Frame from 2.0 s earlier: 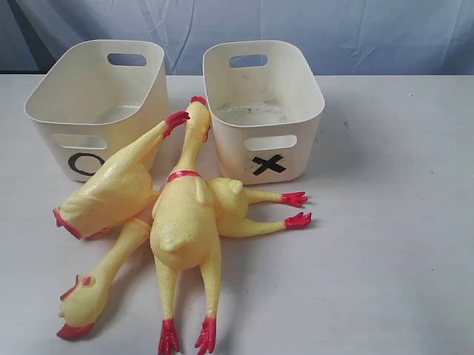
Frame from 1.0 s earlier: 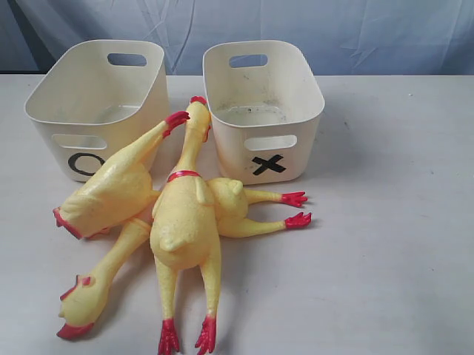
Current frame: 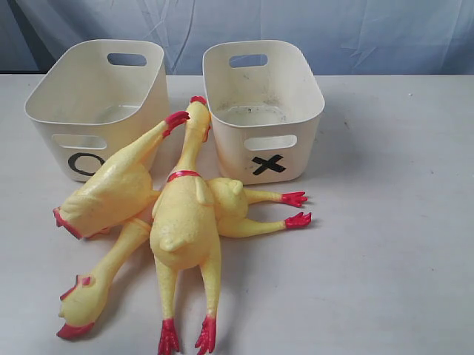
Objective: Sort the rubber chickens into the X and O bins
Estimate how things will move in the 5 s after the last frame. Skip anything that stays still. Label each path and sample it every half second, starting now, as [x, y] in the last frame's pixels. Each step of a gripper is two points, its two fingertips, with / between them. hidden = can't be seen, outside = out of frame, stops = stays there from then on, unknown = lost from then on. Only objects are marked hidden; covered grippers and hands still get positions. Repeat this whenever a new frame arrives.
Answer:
robot's right gripper: outside outside outside outside [216, 56]/[216, 56] [168, 119]/[168, 119] [160, 125]/[160, 125] [132, 134]/[134, 135] [88, 119]/[135, 151] [86, 135]/[135, 162] [87, 164]/[135, 187]

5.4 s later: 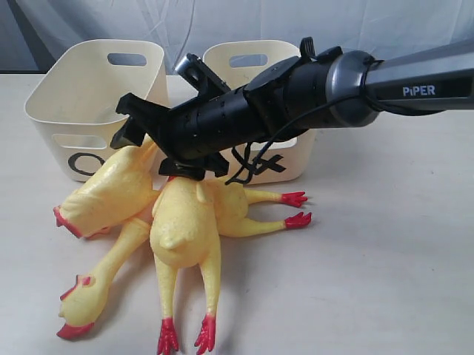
headless rubber chicken body: [115, 186] [108, 176] [101, 165] [220, 37] [269, 40] [263, 78] [269, 88] hidden hidden [271, 89] [271, 89]
robot's right gripper: [89, 159]/[137, 184] [105, 162]/[123, 173] [89, 160]/[97, 166] outside [247, 10]/[254, 11] [239, 21]/[270, 26] [174, 115]/[202, 115] [146, 226]/[175, 213] [143, 259]/[190, 231] [154, 257]/[186, 235] [159, 250]/[182, 236]

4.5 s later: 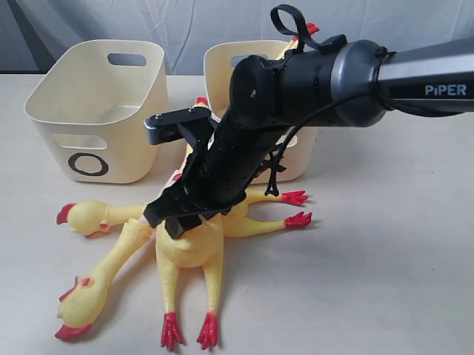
whole rubber chicken: [190, 220] [193, 220] [187, 180] [186, 219] [185, 263] [185, 263] [180, 266] [174, 260] [155, 222] [98, 109] [70, 49]
rubber chicken head and neck: [101, 279] [101, 279] [88, 292] [85, 295] stops
robot's right gripper: [153, 256]/[186, 235] [159, 252]/[183, 237] [152, 154]/[158, 151] [149, 81]/[149, 81] [158, 237]/[207, 203] [150, 294]/[195, 251] [148, 325]/[190, 274] [155, 324]/[183, 288] [147, 285]/[176, 248] [44, 76]/[96, 54] outside

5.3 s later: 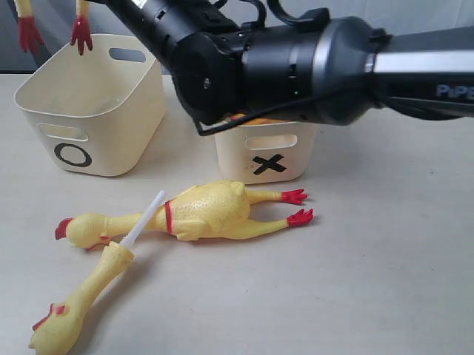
whole rubber chicken: [52, 9] [77, 15] [95, 27] [104, 45] [121, 55] [121, 55] [121, 55] [121, 55] [121, 55] [121, 55] hidden
rubber chicken head and neck: [83, 296] [83, 296] [83, 296] [83, 296] [83, 296] [83, 296] [83, 296] [83, 296] [81, 297] [73, 260] [58, 176]
cream bin marked O: [94, 104] [94, 104] [94, 104] [96, 103] [104, 97] stops
robot's right gripper: outside outside [53, 17]/[86, 13] [45, 7]/[92, 6] [61, 108]/[98, 83] [130, 252]/[153, 214] [65, 308]/[58, 253] [89, 312]/[74, 267] [94, 313]/[78, 270] [88, 304]/[79, 269] [77, 219]/[72, 179]

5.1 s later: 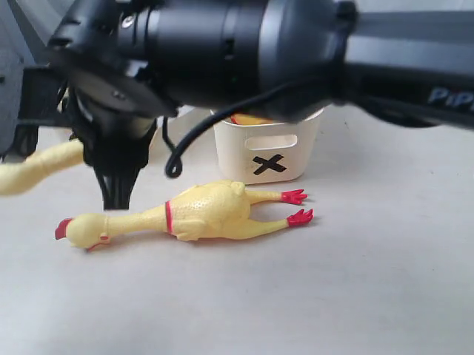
rubber chicken head and neck: [56, 159] [112, 136] [169, 112] [226, 89] hidden [230, 90] stops
whole rubber chicken: [191, 217] [191, 217] [191, 217] [191, 217] [191, 217] [191, 217] [191, 217] [190, 215] [190, 212] [172, 210] [131, 154]
robot's right gripper: [86, 184]/[84, 144] [147, 36]/[176, 17] [178, 25]/[206, 23] [193, 22]/[226, 18] [143, 156]/[165, 136] [163, 226]/[169, 192] [148, 245]/[150, 196] [150, 252]/[151, 212] [150, 252]/[150, 215] [125, 246]/[132, 211] [85, 199]/[98, 160]

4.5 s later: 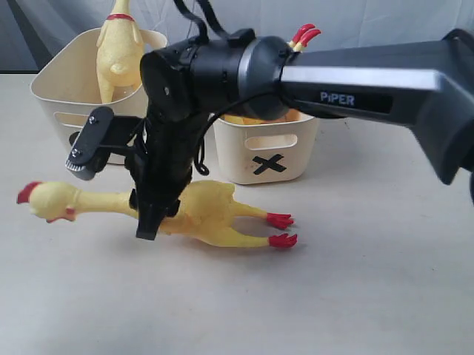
whole rubber chicken: [121, 55] hidden [121, 55] [121, 55] [120, 61] [120, 65] stops
whole rubber chicken: [172, 210] [131, 154] [81, 58] [75, 9] [107, 50] [124, 79] stops
robot's right gripper: [125, 246]/[132, 211] [85, 199]/[98, 160] outside/[30, 5] outside outside outside outside outside outside stops

